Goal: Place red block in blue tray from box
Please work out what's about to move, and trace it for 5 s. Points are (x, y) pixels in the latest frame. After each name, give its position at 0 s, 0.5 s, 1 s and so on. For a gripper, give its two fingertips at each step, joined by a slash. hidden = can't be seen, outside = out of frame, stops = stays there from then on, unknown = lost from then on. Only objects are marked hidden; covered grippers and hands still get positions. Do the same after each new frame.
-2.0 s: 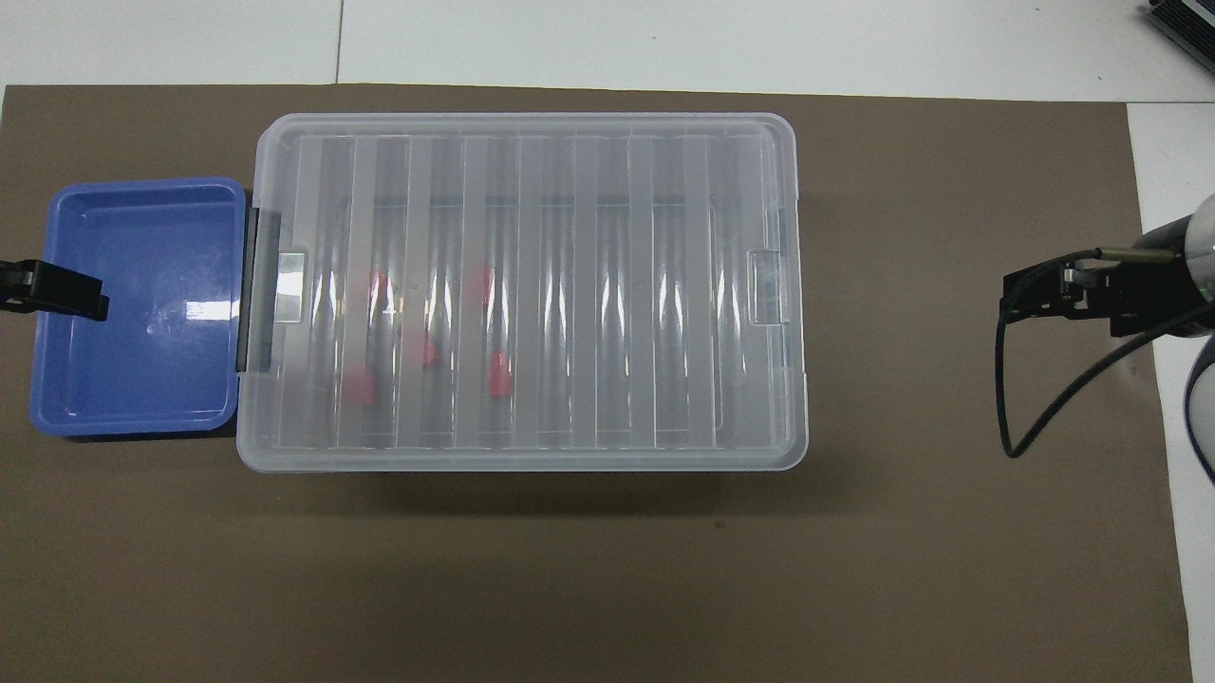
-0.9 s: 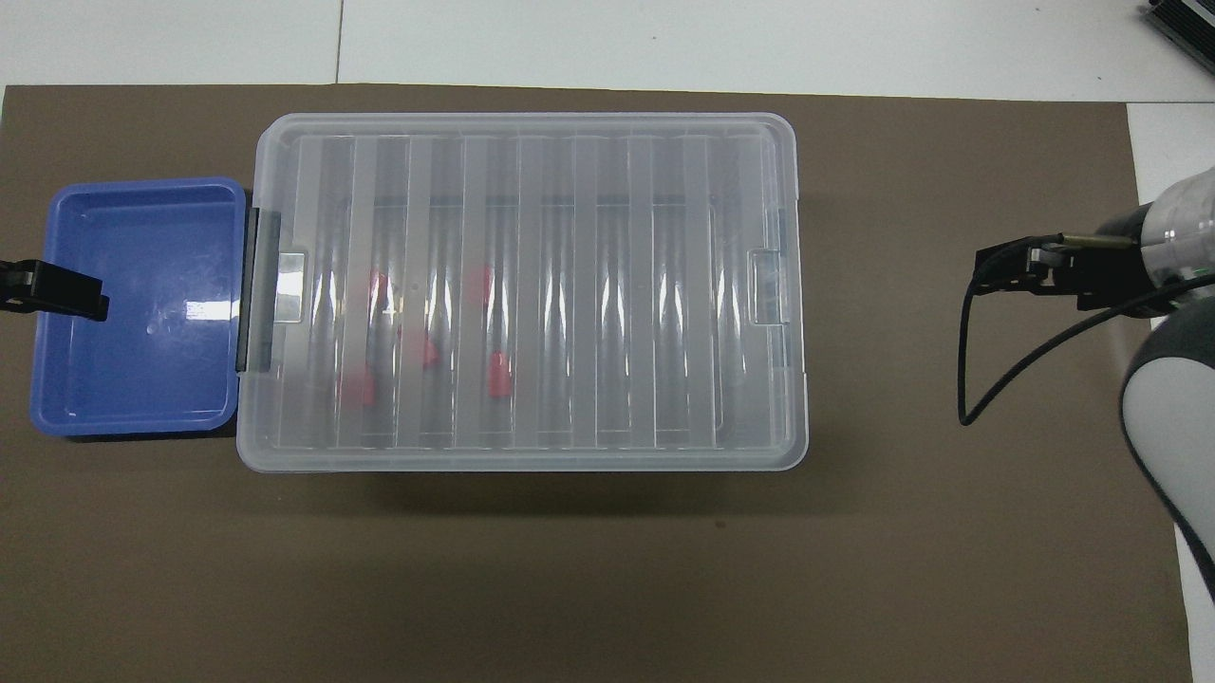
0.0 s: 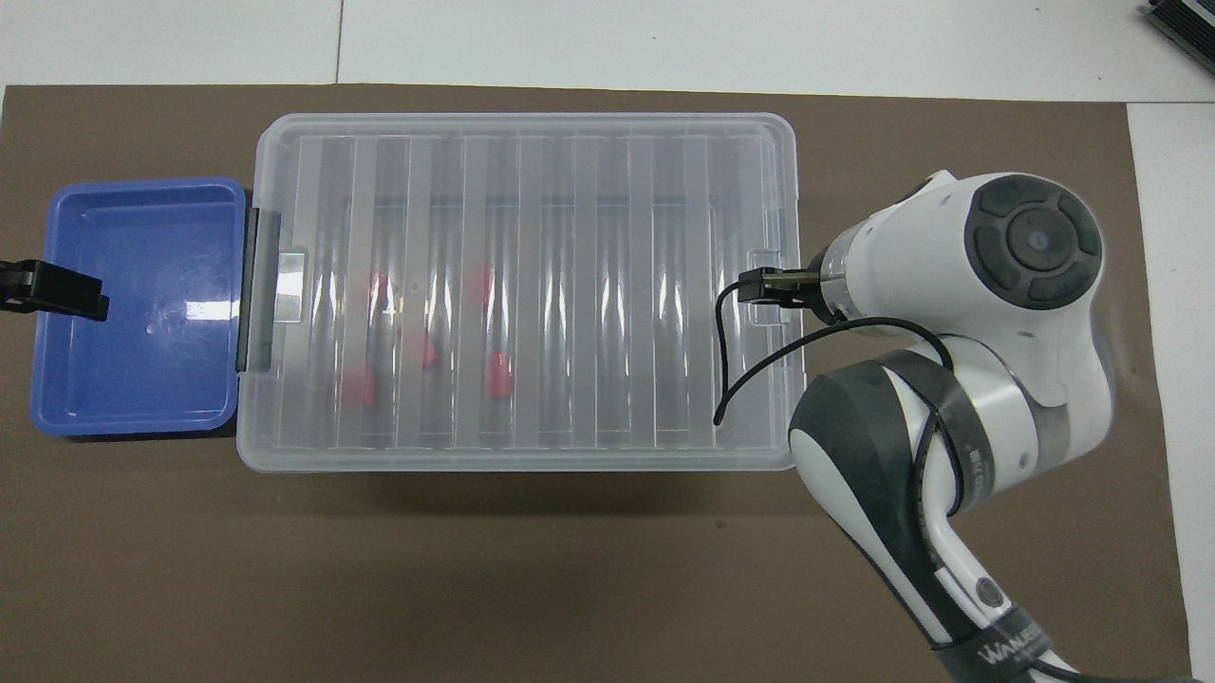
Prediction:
clear plastic box lid: (526, 290) (526, 290) (557, 290) (604, 290) (677, 290) (705, 290) (727, 290) stops
red block: (420, 345) (420, 345) (420, 345) (420, 345) (420, 345) (420, 345) (420, 345) (422, 349) (422, 351) (376, 334) (217, 308)
robot's left gripper: (92, 306)/outside (92, 306)/outside (96, 306)/outside (109, 305)/(0, 306) (288, 273)/(190, 302) (371, 269)/(300, 301) (424, 300)/(362, 333) (439, 324)/(379, 353) (434, 333)/(397, 350) (399, 329)/(375, 340) (245, 291)/(211, 300)
robot's right gripper: (847, 305)/(765, 300) (863, 329)/(783, 324) (893, 336)/(813, 331) (958, 331)/(878, 339) (1008, 323)/(933, 345) (1046, 324)/(973, 352) (1063, 325)/(990, 353) (1066, 324)/(992, 351) (1054, 322)/(970, 337) (1042, 319)/(949, 317) (1088, 307)/(986, 295)

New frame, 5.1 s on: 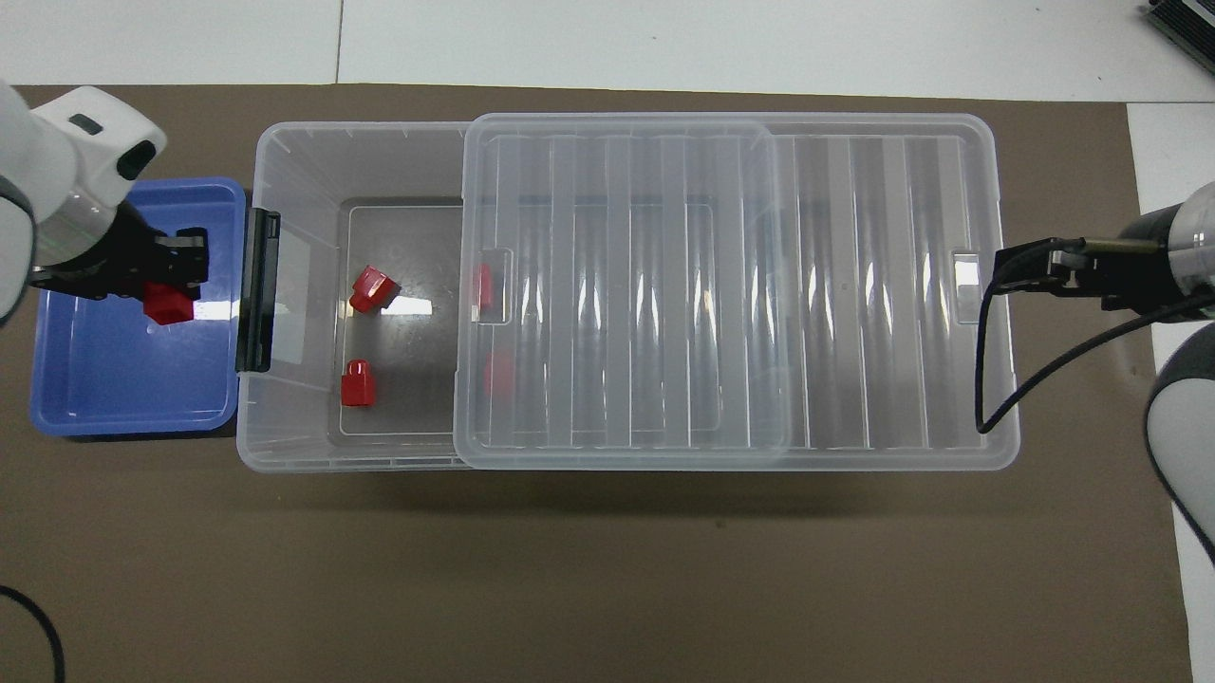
red block: (169, 302) (114, 299) (112, 305) (134, 316) (147, 319) (156, 319) stops
robot's left gripper: (191, 287)/(155, 294) (79, 278)/(46, 279) (140, 298)/(112, 297) (148, 316)/(122, 314) (164, 317)/(139, 315) (167, 314)/(141, 312) (180, 313)/(123, 308) (115, 275)/(46, 268) (80, 274)/outside (81, 319)/outside (113, 331)/(12, 310)

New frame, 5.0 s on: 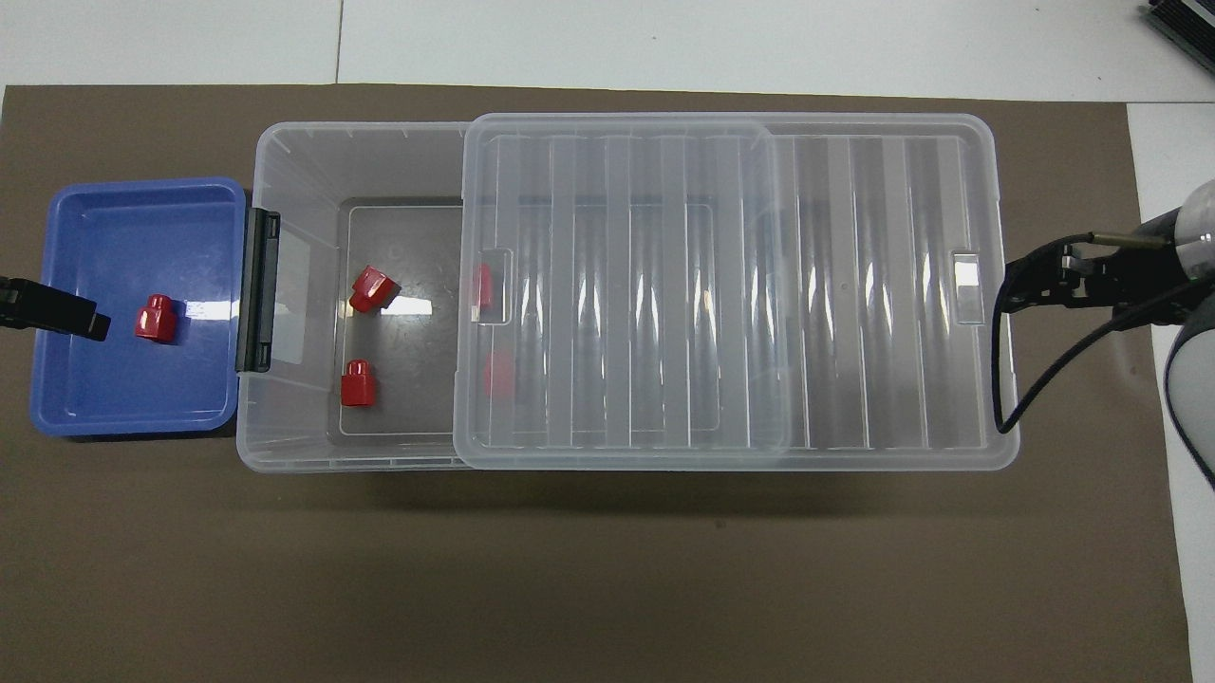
clear plastic box lid: (733, 290) (733, 290) (733, 290) (733, 290) (729, 290) (709, 290) (671, 290) (584, 290) (536, 290) (527, 290) (526, 290)
robot's left gripper: (112, 330)/(11, 309) (128, 339)/(27, 315) (139, 346)/(40, 322) (128, 345)/(29, 323) stops
robot's right gripper: (1116, 314)/(1012, 298) (1080, 280)/(1057, 275) (1093, 290)/(1092, 290) (1059, 297)/(1058, 297) (1020, 302)/(1019, 302) (990, 309)/(989, 309) (920, 322)/(919, 322) (852, 336)/(851, 336) (815, 346)/(814, 346) (815, 344)/(814, 344) (888, 337)/(887, 337)

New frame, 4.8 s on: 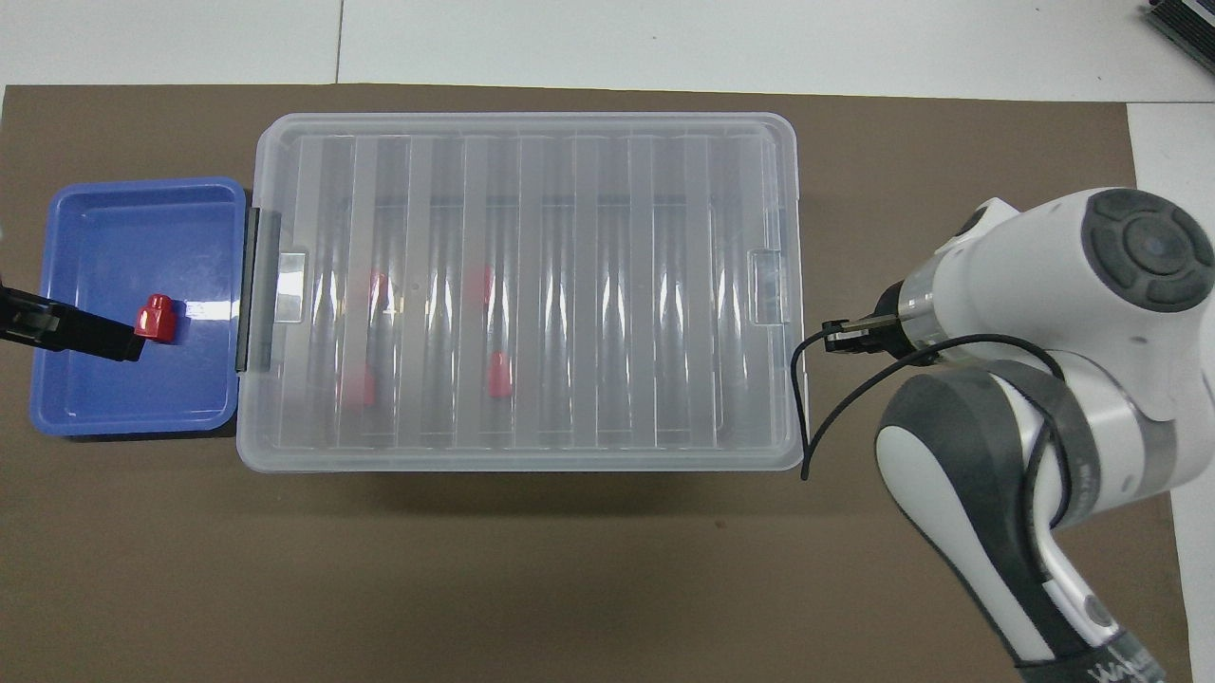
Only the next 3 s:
robot's right gripper: (854, 343)/(853, 343) (929, 336)/(907, 333) (1053, 317)/(959, 304) (1138, 323)/(1030, 303) (1138, 343)/(1031, 325) (1136, 335)/(1029, 318) (1132, 333)/(1024, 317)

